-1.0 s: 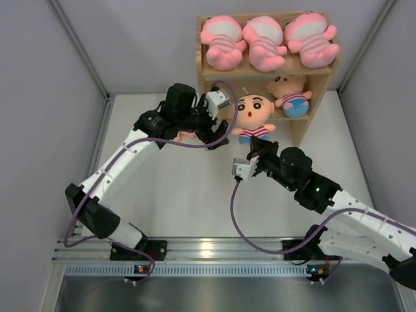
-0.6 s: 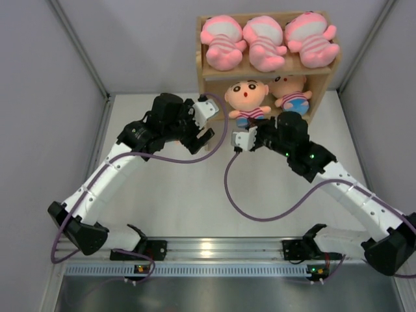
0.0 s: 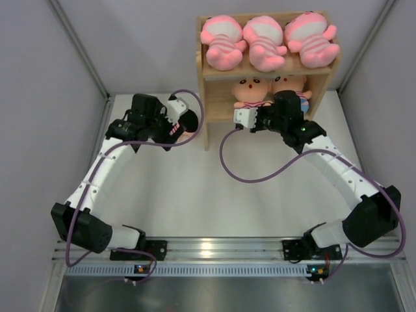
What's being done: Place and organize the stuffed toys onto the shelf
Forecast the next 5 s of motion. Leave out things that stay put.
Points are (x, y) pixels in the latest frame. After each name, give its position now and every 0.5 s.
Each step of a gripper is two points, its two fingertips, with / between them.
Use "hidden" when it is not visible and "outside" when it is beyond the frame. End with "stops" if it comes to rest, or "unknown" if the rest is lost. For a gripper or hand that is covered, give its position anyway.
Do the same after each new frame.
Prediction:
boy doll in striped shirt: (181, 127) (181, 127) (181, 127) (181, 127) (189, 127) (200, 121) (202, 109) (203, 102) (204, 97) (205, 105) (212, 113)
robot's left gripper: (161, 127)/(176, 141) (167, 127)/(180, 141) (176, 112)/(189, 127) (183, 124)/(186, 126) (188, 126)/(188, 126) (194, 114)/(194, 114) (196, 104)/(196, 104) (195, 100)/(195, 100) (195, 99)/(195, 99) (196, 101)/(196, 101) (198, 107)/(198, 107)
robot's right gripper: (251, 112)/(252, 110) (255, 121)/(259, 100) (256, 125)/(262, 103) (261, 131)/(267, 109) (245, 143)/(249, 121) (210, 174)/(216, 151) (184, 155)/(200, 135) (187, 139)/(204, 124) (192, 132)/(213, 116) (196, 128)/(217, 111) (208, 132)/(210, 130)

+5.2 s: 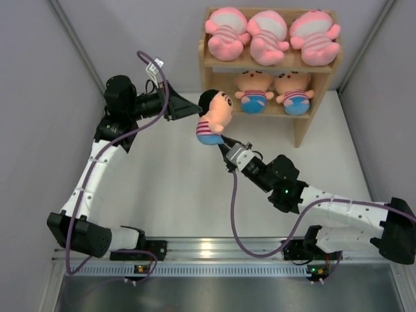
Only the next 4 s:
boy doll in striped shirt: (214, 116) (220, 110) (223, 102) (223, 95) (224, 89) stops
robot's left gripper: (200, 108)/(201, 108) (178, 104)/(192, 106) (171, 105)/(186, 107) (171, 105)/(186, 108) (171, 106)/(186, 109) (173, 107)/(188, 111) (171, 115)/(187, 120) (164, 116)/(182, 123) (163, 133)/(181, 139)
robot's right gripper: (213, 134)/(215, 132) (230, 122)/(230, 121) (237, 111)/(237, 110) (231, 105)/(231, 103) (227, 109)/(230, 94) (230, 113)/(238, 88) (237, 127)/(248, 102) (257, 164)/(279, 150) (303, 159)/(327, 167)

